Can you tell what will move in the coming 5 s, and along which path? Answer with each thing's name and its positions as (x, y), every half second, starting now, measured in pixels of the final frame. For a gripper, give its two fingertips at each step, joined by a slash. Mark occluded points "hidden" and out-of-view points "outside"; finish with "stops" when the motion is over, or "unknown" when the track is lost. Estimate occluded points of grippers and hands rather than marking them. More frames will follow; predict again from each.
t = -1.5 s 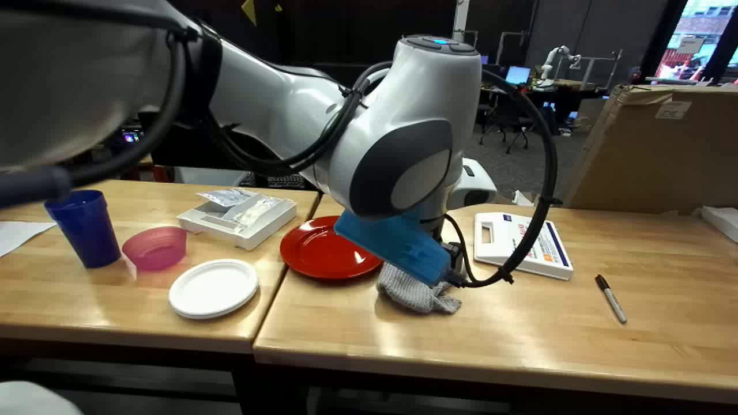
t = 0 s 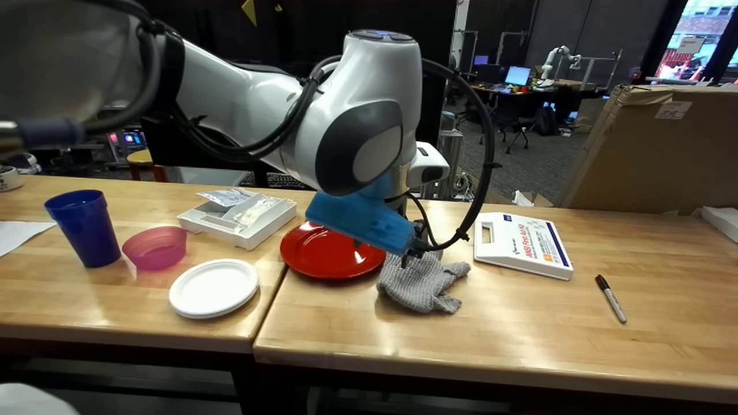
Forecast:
gripper: (404, 265)/(361, 247) (392, 265)/(350, 249) (372, 268)/(331, 251) (367, 274)/(327, 252) (360, 271)/(321, 245) (361, 274)/(323, 247) (353, 269)/(320, 239) (347, 242)/(318, 210) (313, 231)/(293, 198) (304, 237)/(296, 202) (294, 238)/(292, 202)

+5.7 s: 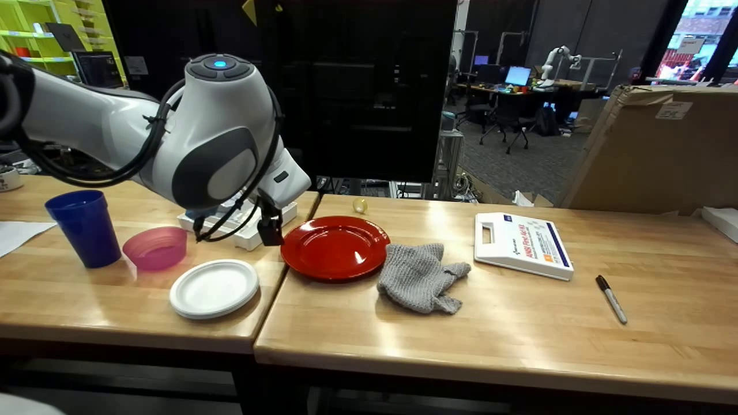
gripper: (279, 243)/(283, 207) (267, 245)/(268, 210) (268, 243)/(262, 210) (273, 232)/(263, 203) (270, 246)/(262, 219) (267, 249)/(262, 228) (264, 238)/(263, 233) (263, 246)/(263, 246) (267, 243)/(267, 243) stops

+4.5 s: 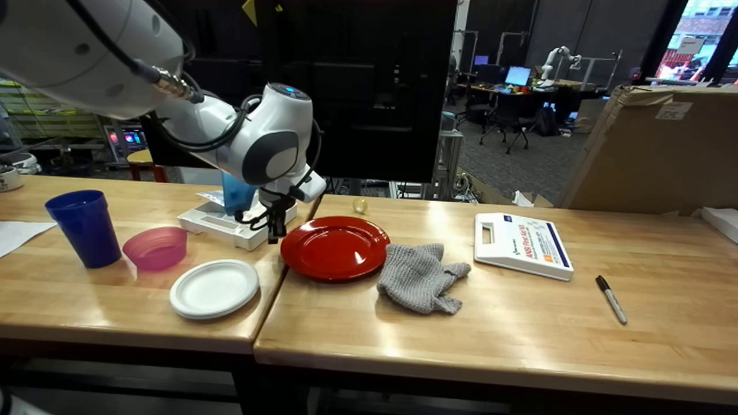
red plate: (336, 248) (336, 248) (336, 248) (336, 248) (336, 248) (338, 248) (342, 247) (351, 247) (357, 246) stops
gripper: (272, 243)/(272, 243) (270, 247)/(270, 247) (270, 256)/(269, 256) (274, 253)/(274, 252) (276, 252)/(276, 252) (277, 251)/(277, 251) (281, 250)/(281, 250) (291, 249)/(291, 249) (300, 245)/(300, 245) stops

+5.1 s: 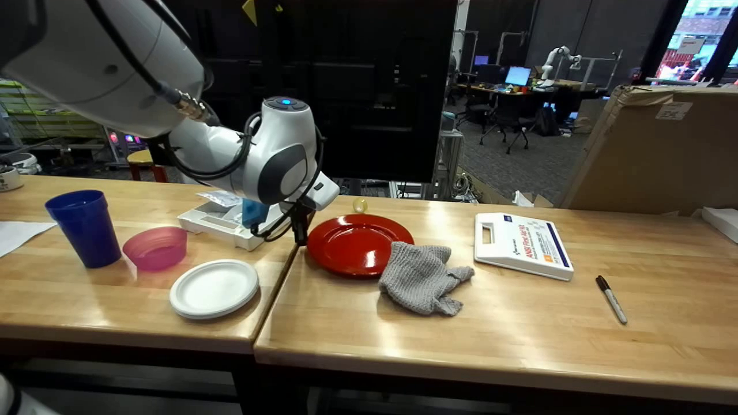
red plate: (361, 246) (367, 244) (373, 243) (378, 242) (381, 242) (384, 242) (387, 242) (391, 241) (397, 240) (404, 239) (412, 238)
grey knitted cloth: (422, 278) (425, 278) (427, 279) (430, 279) (432, 279) (433, 279) (434, 280) (436, 280) (438, 280) stops
gripper: (302, 245)/(302, 245) (306, 244)/(306, 244) (315, 246)/(315, 246) (320, 243)/(320, 243) (323, 243)/(323, 242) (326, 243)/(326, 243) (330, 245)/(330, 244) (331, 246)/(331, 246) (343, 246)/(343, 246) (351, 239)/(351, 239) (356, 240)/(356, 240)

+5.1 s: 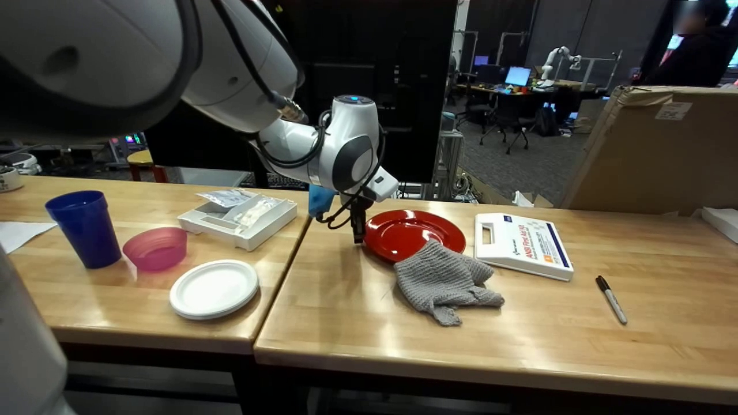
gripper: (358, 242)/(358, 241) (367, 241)/(367, 241) (358, 235)/(358, 234) (333, 240)/(328, 226) (317, 242)/(313, 230) (306, 243)/(306, 243) (305, 246)/(305, 246) (299, 237)/(299, 236) (301, 225)/(296, 219) stops

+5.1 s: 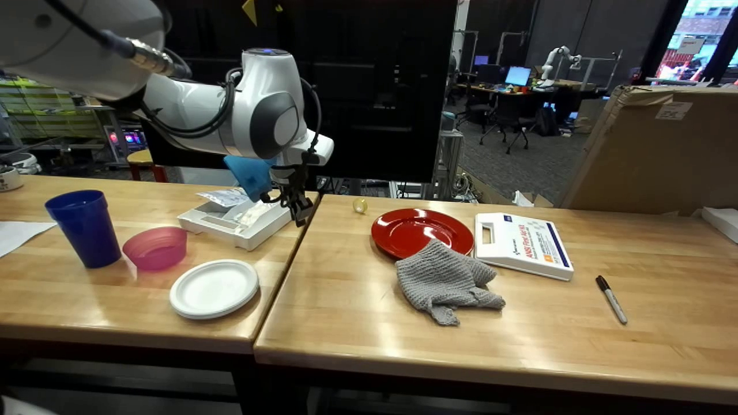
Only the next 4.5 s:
gripper: (301, 225)/(296, 219) (301, 225)/(296, 219) (301, 225)/(296, 219) (301, 225)/(296, 219) (301, 226)/(296, 219) (304, 236)/(291, 220) (294, 243)/(286, 228) (284, 249)/(283, 248) (281, 259)/(281, 259) (279, 261)/(279, 260)

